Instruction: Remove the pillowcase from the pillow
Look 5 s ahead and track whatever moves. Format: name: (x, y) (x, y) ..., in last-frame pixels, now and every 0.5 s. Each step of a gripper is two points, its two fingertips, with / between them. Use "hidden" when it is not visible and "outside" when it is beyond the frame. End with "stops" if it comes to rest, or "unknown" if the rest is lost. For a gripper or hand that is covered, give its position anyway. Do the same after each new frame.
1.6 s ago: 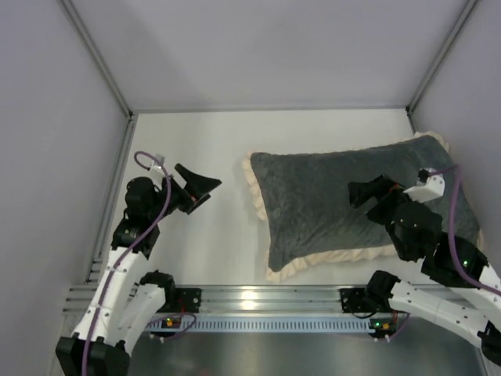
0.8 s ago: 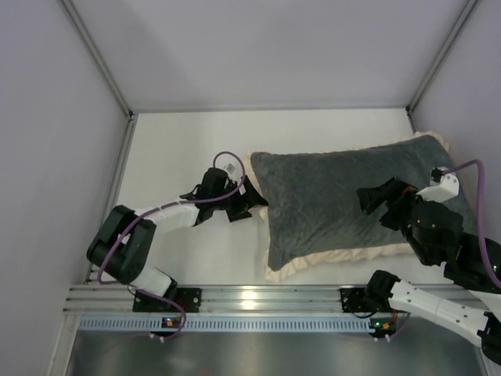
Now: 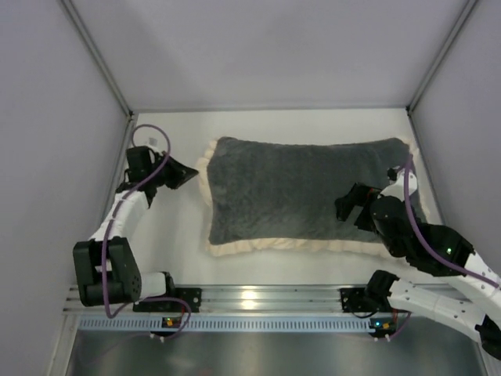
grey and white ruffled pillowcase: (312, 197) (282, 196) (264, 196) (261, 194) (255, 181) (256, 169) stops
robot's left gripper: (197, 172)/(197, 172) (152, 193)/(168, 174) (163, 187)/(163, 187) (189, 206)/(189, 206) (208, 215)/(208, 215) (198, 181)/(199, 181) (184, 193)/(198, 181) (184, 199)/(198, 186) (183, 198)/(198, 187) (159, 216)/(178, 196) (153, 233)/(167, 208)
robot's right gripper: (337, 200)/(367, 207) (330, 200)/(360, 207) (304, 226)/(332, 226) (284, 224)/(309, 225) (282, 207)/(307, 211) (307, 187)/(332, 192) (339, 212)/(364, 225) (340, 218)/(362, 234) (332, 215)/(353, 226) (339, 212)/(339, 212) (337, 203)/(338, 204)

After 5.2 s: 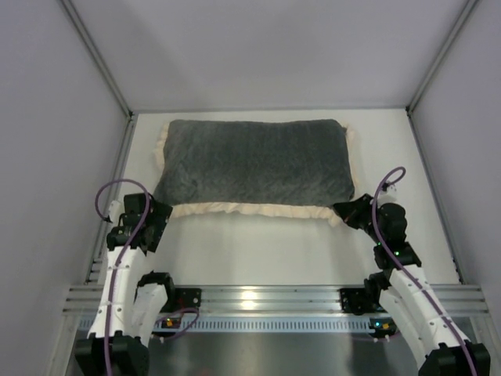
grey and white ruffled pillowcase: (257, 168) (257, 168) (257, 168) (257, 176) (258, 199) (262, 217) (268, 204) stops
robot's left gripper: (158, 238)/(168, 212) (162, 226)/(167, 202) (165, 218)/(170, 196) (162, 186)/(162, 186) (148, 173)/(148, 173) (168, 153)/(168, 153) (176, 163)/(189, 145) (179, 209)/(195, 194) (195, 218)/(195, 218) (193, 217)/(193, 217) (184, 224)/(198, 213)
robot's right gripper: (336, 204)/(337, 204) (337, 203)/(337, 204) (337, 201)/(338, 201) (338, 200)/(339, 200) (380, 182)/(381, 182) (353, 150)/(354, 150) (321, 137)/(345, 142) (231, 223)/(257, 212) (220, 241)/(247, 230) (212, 244)/(238, 232) (200, 227)/(228, 215)

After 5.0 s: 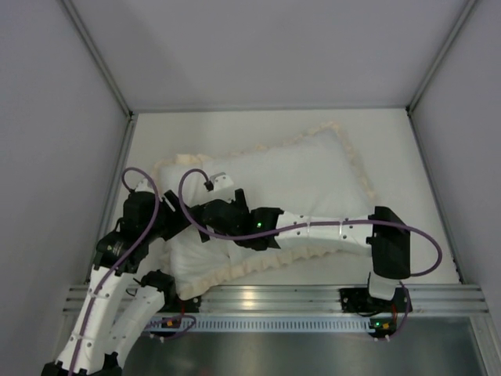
grey and white ruffled pillowcase: (269, 206) (269, 206) (269, 206) (269, 206) (268, 206) (268, 206) (284, 191) (288, 180) stops
robot's left gripper: (184, 223)/(198, 213) (192, 220)/(192, 219) (181, 224)/(200, 210) (188, 217)/(188, 217) (187, 220)/(187, 220) (186, 223)/(186, 223) (188, 223)/(188, 223) (205, 218)/(205, 218) (205, 225)/(223, 214) (219, 211)/(240, 199) (231, 216)/(231, 216)
robot's right gripper: (202, 226)/(229, 214) (207, 228)/(235, 217) (221, 230)/(249, 219) (216, 229)/(244, 218) (194, 229)/(221, 218) (211, 220)/(213, 220) (241, 205)/(242, 205) (266, 181)/(267, 181) (258, 191)/(258, 191) stops

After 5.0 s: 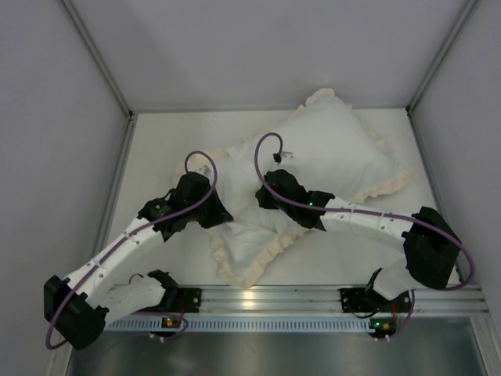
grey and white ruffled pillowcase: (290, 177) (265, 182) (265, 182) (265, 182) (264, 182) (261, 178) (256, 175) (249, 170) (237, 153) (249, 163) (250, 162)
white pillow: hidden hidden hidden hidden hidden hidden hidden (252, 164) (241, 151) (254, 160) (255, 159)
robot's left gripper: (232, 219)/(232, 219) (229, 248)/(229, 248) (232, 246)/(232, 246) (232, 244)/(232, 244) (230, 246)/(230, 246) (230, 245)/(230, 245) (228, 238)/(228, 238) (241, 236)/(241, 236) (242, 259)/(242, 259) (228, 249)/(244, 244) (236, 244)/(252, 238)
robot's right gripper: (257, 194)/(257, 194) (235, 200)/(255, 199) (237, 234)/(265, 223) (236, 243)/(264, 232) (235, 235)/(263, 226) (238, 236)/(240, 235) (231, 214)/(232, 214) (232, 193)/(233, 194) (218, 163)/(219, 164) (261, 169)/(261, 170) (257, 167)/(257, 168)

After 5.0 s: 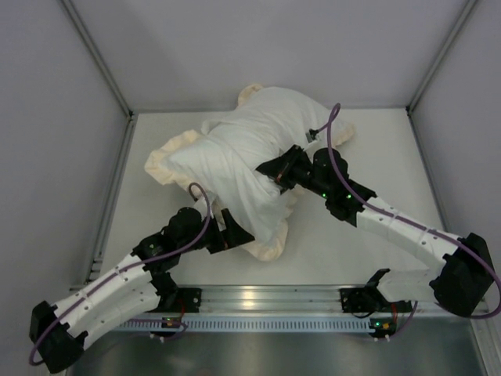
grey and white ruffled pillowcase: (250, 161) (258, 154) (278, 168) (292, 189) (293, 186) (294, 185) (297, 185) (303, 198) (302, 202) (303, 201) (307, 200)
white pillow: (255, 159) (268, 159) (286, 174) (295, 185) (296, 182) (301, 180) (321, 185) (302, 227) (300, 229) (300, 229) (304, 226)
robot's left gripper: (236, 243)/(253, 238) (201, 211)/(201, 211) (200, 223)/(201, 223) (188, 226)/(205, 216) (222, 248)/(237, 243) (226, 238)/(226, 238) (209, 239)/(209, 239) (197, 247)/(210, 239) (202, 207)/(221, 197) (244, 254)/(244, 254) (274, 247)/(274, 247)
robot's right gripper: (256, 167)/(257, 167) (283, 178)/(284, 178) (322, 208)/(323, 208) (321, 214)/(322, 214) (320, 199)/(321, 199) (324, 198)/(326, 199) (382, 154)/(384, 155) (382, 148)/(383, 148) (316, 211)/(331, 211) (316, 226)/(323, 226) (305, 226)/(311, 227)

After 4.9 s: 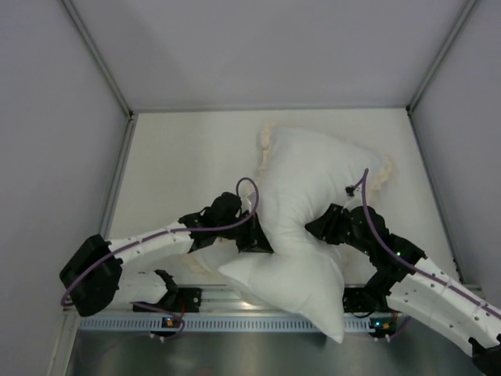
grey and white ruffled pillowcase: (307, 200) (306, 198) (306, 197) (307, 197) (304, 194) (314, 198) (310, 200) (315, 199) (325, 199) stops
white pillow: (305, 227) (298, 218) (296, 214) (300, 213) (298, 198) (298, 215) (299, 216) (306, 208) (307, 203) stops
robot's left gripper: (272, 249)/(272, 249) (235, 214)/(254, 205) (225, 236)/(233, 233) (250, 249)/(252, 249) (237, 225)/(240, 223) (199, 194)/(222, 185) (219, 244)/(219, 243) (226, 236)/(227, 235) (203, 227)/(221, 221) (212, 257)/(229, 249) (228, 249)/(236, 242)
robot's right gripper: (306, 227)/(311, 228) (292, 211)/(304, 211) (289, 210)/(302, 211) (290, 216)/(302, 218) (254, 214)/(269, 214) (273, 221)/(290, 219) (288, 227)/(304, 225) (281, 232)/(297, 230) (283, 220)/(299, 219) (293, 209)/(309, 209) (292, 211)/(308, 210)

